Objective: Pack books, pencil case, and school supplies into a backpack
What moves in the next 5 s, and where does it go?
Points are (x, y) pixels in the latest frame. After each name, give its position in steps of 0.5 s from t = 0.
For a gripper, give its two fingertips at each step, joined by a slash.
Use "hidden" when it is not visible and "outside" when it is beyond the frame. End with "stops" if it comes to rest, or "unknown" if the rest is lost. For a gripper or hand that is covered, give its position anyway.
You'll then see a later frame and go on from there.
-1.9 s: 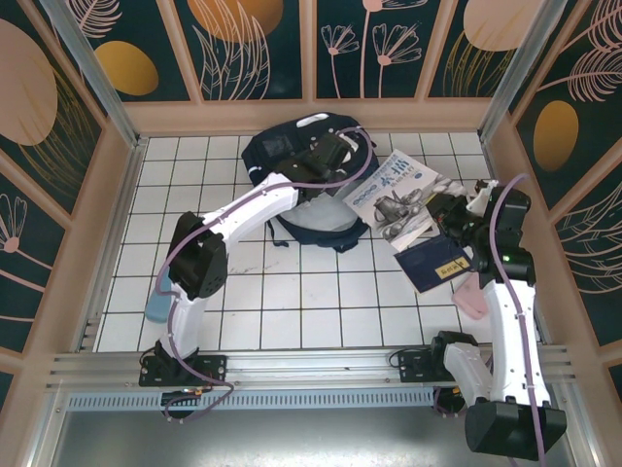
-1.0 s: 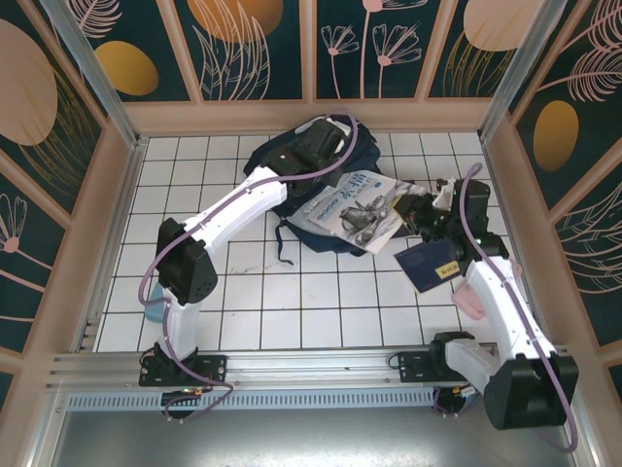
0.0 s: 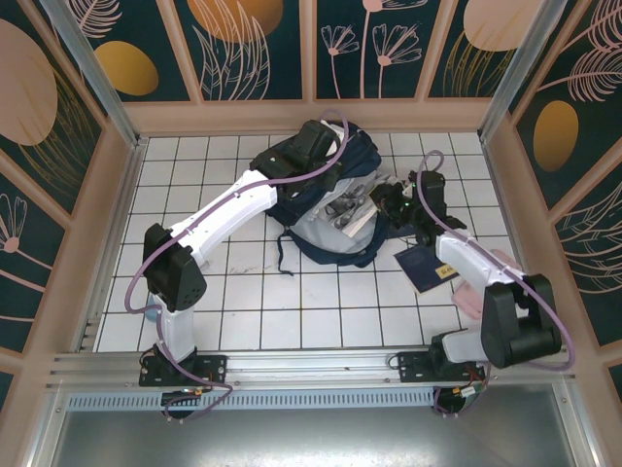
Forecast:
navy backpack: (321, 192) (315, 192) (310, 192) (304, 192) (296, 193) (289, 191) (271, 195) (254, 200) stops
white sketch book: (335, 197) (318, 191) (300, 185) (289, 185) (282, 190) hidden hidden hidden hidden hidden hidden
navy book with yellow label: (401, 209) (401, 209) (401, 209) (401, 209) (401, 209) (401, 209) (401, 209) (393, 214) (372, 228) (355, 238) (358, 237)
left gripper: (330, 189)/(333, 187) (325, 188)/(328, 186) (319, 188)/(322, 186) (314, 188)/(317, 186) (310, 189)/(313, 187) (302, 186)/(305, 184) (282, 195)/(285, 193) (273, 203)/(275, 203) (293, 197)/(293, 203) (312, 193)/(309, 203) (319, 194)/(316, 204)
right gripper: (370, 193)/(372, 197) (354, 189)/(356, 193) (337, 185)/(339, 189) (327, 186)/(329, 191) (322, 190)/(324, 197) (340, 188)/(345, 206) (363, 191)/(368, 204) (372, 198)/(375, 204) (352, 210)/(356, 216) (340, 221)/(344, 227) (356, 225)/(361, 231)

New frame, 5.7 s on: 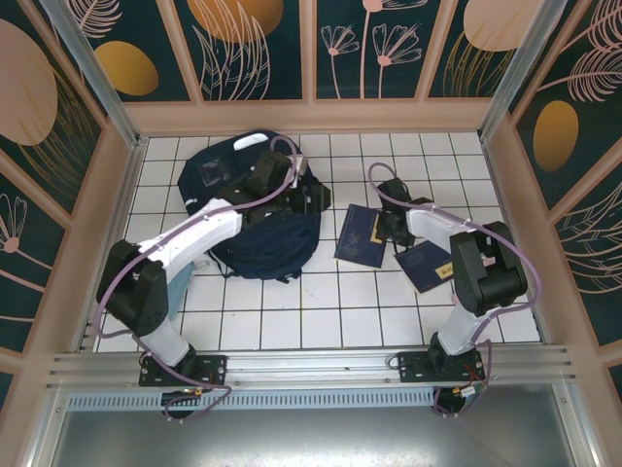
navy book with yellow label: (363, 236) (363, 236) (363, 236) (362, 236) (366, 234) (366, 233) (362, 233) (358, 233) (317, 185) (276, 158) (263, 146)
left gripper: (329, 195)/(326, 205) (352, 214)/(346, 224) (354, 228)/(344, 237) (353, 231)/(343, 239) (360, 224)/(350, 233) (360, 223)/(352, 231) (355, 226)/(350, 232) (350, 230)/(347, 233) (314, 190)/(312, 194) (274, 169)/(272, 173) (261, 157)/(261, 162)
right gripper: (379, 231)/(385, 237) (377, 232)/(385, 239) (378, 232)/(386, 239) (379, 232)/(386, 239) (376, 232)/(383, 240) (373, 232)/(380, 241) (369, 233)/(377, 242) (365, 234)/(374, 243) (350, 209)/(365, 229) (310, 182)/(317, 204) (290, 160)/(290, 186)

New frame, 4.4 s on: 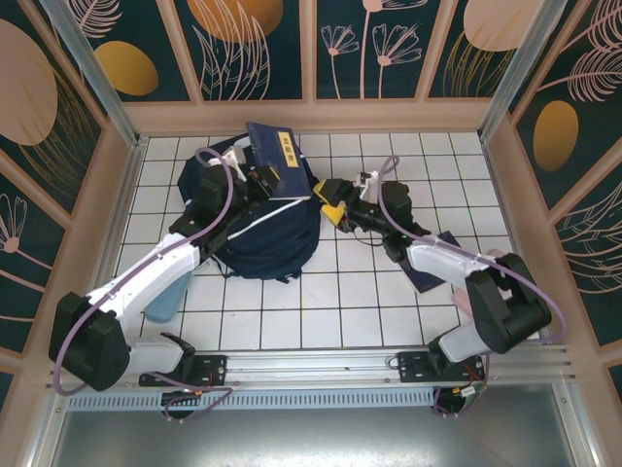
navy book with yellow label: (279, 161) (263, 146) (263, 149) (265, 154) (283, 165) (346, 161) (368, 180) (370, 180) (362, 184) (338, 199) (318, 211)
left gripper: (277, 172)/(275, 176) (260, 157)/(260, 161) (261, 160)/(261, 164) (262, 165)/(261, 169) (263, 164)/(257, 200) (290, 192)/(282, 209) (300, 225)/(288, 233) (295, 233)/(285, 238) (282, 231)/(279, 231) (276, 213)/(273, 215) (273, 199)/(270, 201)
right gripper: (314, 188)/(323, 209) (293, 161)/(293, 186) (279, 158)/(282, 187) (274, 164)/(277, 179) (288, 175)/(291, 180) (344, 172)/(347, 177) (364, 189)/(367, 193) (365, 188)/(368, 192) (360, 191)/(362, 195) (340, 205)/(342, 209) (321, 215)/(323, 219)

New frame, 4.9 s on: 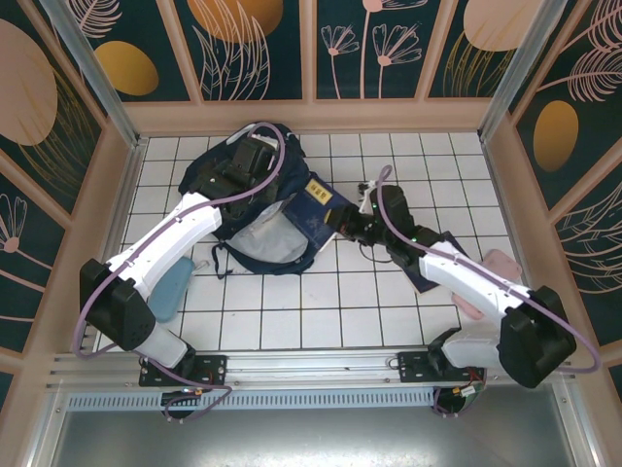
navy backpack: (253, 198) (260, 198) (267, 198) (270, 201) (272, 204) (274, 208) (275, 208) (271, 211) (263, 215) (259, 217) (259, 217)
navy book with yellow label: (433, 262) (433, 262) (433, 262) (433, 262) (433, 262) (433, 262) (433, 262) (433, 261) (432, 260) (416, 245) (380, 245)
left gripper: (272, 199)/(269, 201) (275, 195)/(272, 197) (278, 191)/(275, 193) (279, 190)/(276, 192) (280, 190)/(277, 192) (280, 190)/(277, 192) (281, 190)/(278, 192) (286, 194)/(282, 198) (294, 201)/(289, 209) (309, 198)/(304, 209) (325, 196)/(320, 206)
right gripper: (325, 216)/(327, 220) (308, 209)/(310, 213) (292, 203)/(294, 207) (290, 201)/(293, 207) (293, 200)/(296, 209) (295, 199)/(300, 212) (305, 202)/(317, 222) (339, 212)/(354, 233) (390, 227)/(404, 242) (404, 224)/(418, 237) (357, 224)/(371, 236)

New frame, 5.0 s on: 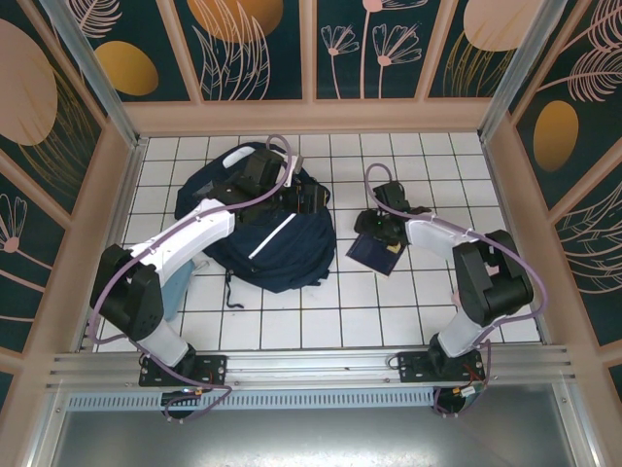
navy book with yellow label: (380, 245) (375, 248) (370, 258) (370, 258) (370, 258) (370, 258) (372, 258) (359, 256) (350, 255) (343, 254) (341, 254)
left gripper: (325, 196)/(320, 206) (327, 191)/(322, 202) (337, 197)/(331, 208) (357, 223)/(345, 232) (370, 240)/(354, 248) (371, 243)/(354, 250) (370, 241)/(356, 249) (374, 235)/(356, 246) (361, 236)/(349, 244) (344, 238)/(339, 243) (342, 238)/(337, 243)
right gripper: (357, 224)/(371, 236) (340, 240)/(356, 250) (364, 235)/(379, 248) (377, 246)/(389, 255) (384, 252)/(395, 260) (384, 252)/(395, 260) (384, 252)/(396, 261) (373, 248)/(386, 260) (364, 245)/(376, 255) (357, 241)/(366, 249) (354, 238)/(361, 245)

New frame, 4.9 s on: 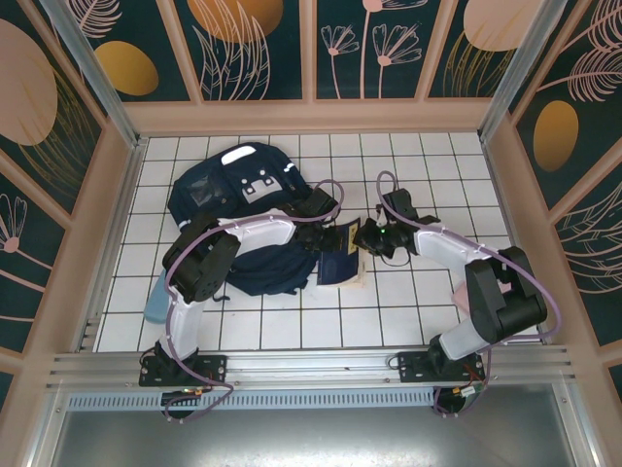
navy book with yellow label: (341, 254) (341, 254) (358, 223) (334, 212) (329, 204) (319, 175) (314, 149) (314, 147) (341, 161) (376, 176) (386, 182)
left gripper: (342, 238)/(337, 243) (342, 238)/(337, 243) (338, 194)/(328, 210) (330, 196)/(309, 214) (323, 187)/(315, 195) (308, 162)/(306, 167) (299, 141)/(298, 146) (298, 138)/(296, 144) (302, 160)/(298, 172) (306, 208)/(297, 219) (300, 236)/(293, 240)
right gripper: (354, 237)/(363, 246) (353, 238)/(356, 242) (370, 213)/(373, 217) (353, 201)/(356, 205) (356, 190)/(367, 205) (350, 184)/(363, 208) (337, 171)/(342, 197) (331, 164)/(334, 178) (352, 173)/(355, 178) (380, 184)/(383, 189) (389, 189)/(392, 193)

